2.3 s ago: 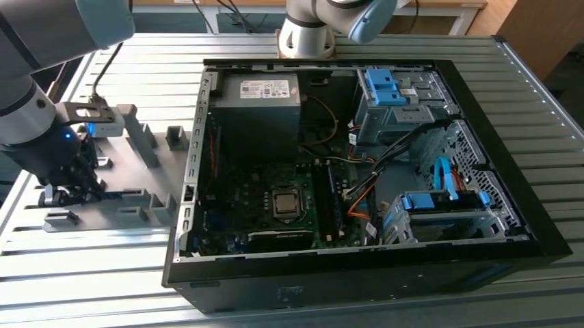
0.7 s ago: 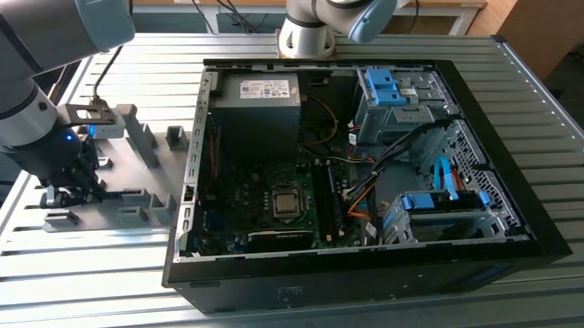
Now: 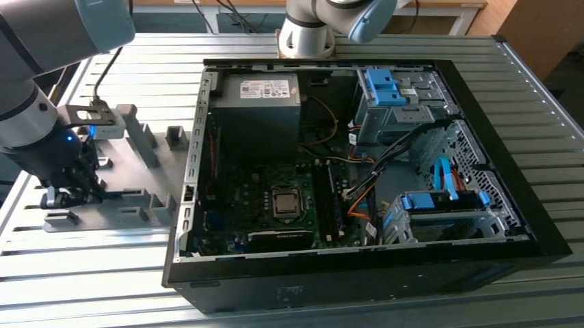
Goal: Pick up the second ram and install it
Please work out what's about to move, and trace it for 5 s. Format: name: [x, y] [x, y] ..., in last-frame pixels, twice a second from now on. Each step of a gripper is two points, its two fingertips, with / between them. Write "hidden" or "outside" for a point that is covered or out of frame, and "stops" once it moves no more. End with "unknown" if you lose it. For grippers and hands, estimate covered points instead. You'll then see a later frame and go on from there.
gripper: [101, 202]/[99, 209] [101, 202]/[99, 209] [100, 204]/[99, 207] [100, 204]/[99, 207] [100, 204]/[99, 206] [100, 204]/[99, 206] [99, 203]/[98, 205] [97, 200]/[96, 203] [94, 197]/[93, 199] stops

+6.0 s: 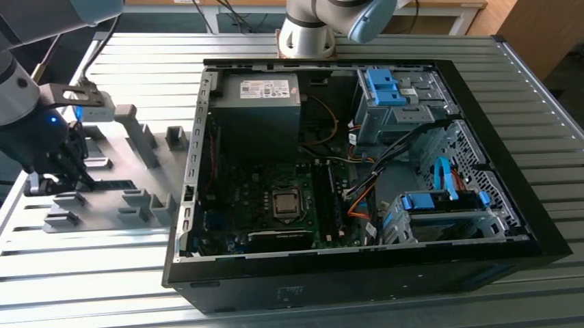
green RAM stick: [92, 186] [92, 185] [91, 185] [90, 184] [89, 182] [88, 181] [87, 180] [86, 179] stops
gripper: [91, 194]/[90, 196] [90, 194]/[90, 196] [90, 193]/[89, 195] [89, 192]/[88, 194] [88, 191]/[87, 193] [87, 190]/[86, 192] [86, 189]/[85, 191] [85, 188]/[85, 190] stops

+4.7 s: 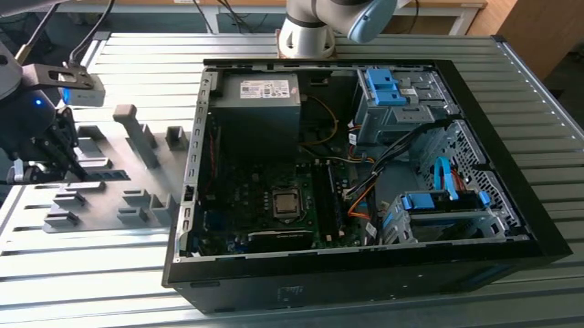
green RAM stick: [84, 177] [83, 175] [81, 174] [80, 173] [79, 171] [77, 169] [76, 168] [74, 166] [72, 164] [71, 163] [69, 161]
gripper: [83, 185]/[82, 188] [82, 184]/[81, 186] [81, 183]/[80, 185] [80, 182]/[79, 184] [79, 181]/[78, 183] [78, 179]/[77, 182] [76, 178]/[75, 180] [75, 176]/[74, 178] [73, 174]/[72, 176] [71, 172]/[70, 174] [70, 170]/[69, 173]

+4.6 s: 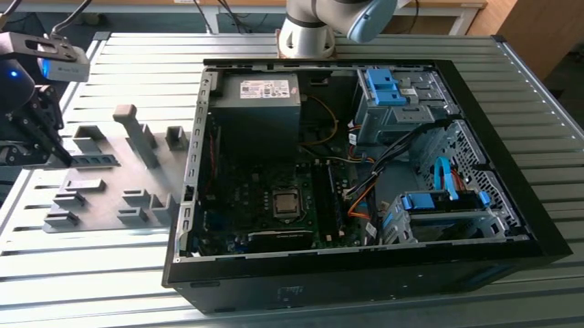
green RAM stick: [70, 162] [68, 160] [66, 158] [65, 156] [62, 154] [60, 151] [56, 148] [52, 144] [47, 140] [40, 132] [33, 124]
gripper: [71, 172]/[70, 174] [69, 170]/[69, 172] [68, 168]/[67, 171] [66, 166]/[65, 169] [65, 164]/[63, 167] [63, 162]/[61, 165] [60, 159]/[59, 162] [57, 156]/[56, 158] [53, 152]/[52, 154] [49, 147]/[48, 150] [41, 138]/[39, 140]

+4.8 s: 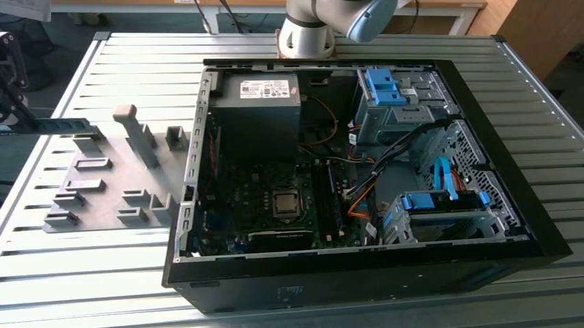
green RAM stick: [36, 127] [30, 121] [25, 115] [22, 111] [19, 108] [18, 107] [20, 107] [22, 107] [24, 107] stops
gripper: [42, 140]/[41, 142] [38, 134]/[36, 137] [33, 129]/[31, 132] [28, 123]/[26, 126] [26, 121]/[25, 124] [27, 121]/[25, 124] [29, 121]/[27, 124] [31, 121]/[29, 124] [32, 121]/[31, 124] stops

